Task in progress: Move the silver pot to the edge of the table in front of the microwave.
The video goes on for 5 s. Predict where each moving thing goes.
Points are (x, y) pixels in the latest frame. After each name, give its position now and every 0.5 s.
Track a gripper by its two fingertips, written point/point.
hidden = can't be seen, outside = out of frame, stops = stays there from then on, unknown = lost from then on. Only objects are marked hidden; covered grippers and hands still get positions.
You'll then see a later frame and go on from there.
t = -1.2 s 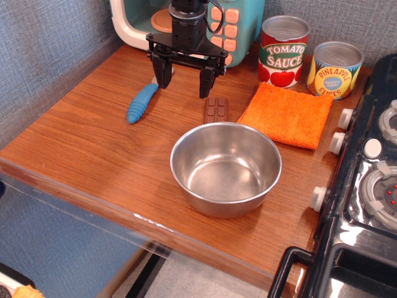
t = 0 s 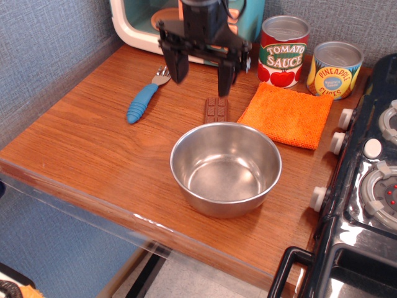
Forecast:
silver pot: (226, 169) (226, 169) (225, 169) (220, 173) (233, 169) (212, 133) (161, 111) (87, 113) (83, 116) stops
black robot gripper: (178, 83)/(223, 96) (154, 128)/(197, 145) (151, 156)/(193, 174) (162, 166)/(187, 177) (177, 168)/(187, 172) (155, 133)/(165, 137) (106, 115)/(117, 118) (35, 120)/(47, 122) (33, 125)/(46, 124) (30, 112)/(58, 114) (55, 96)/(95, 104)

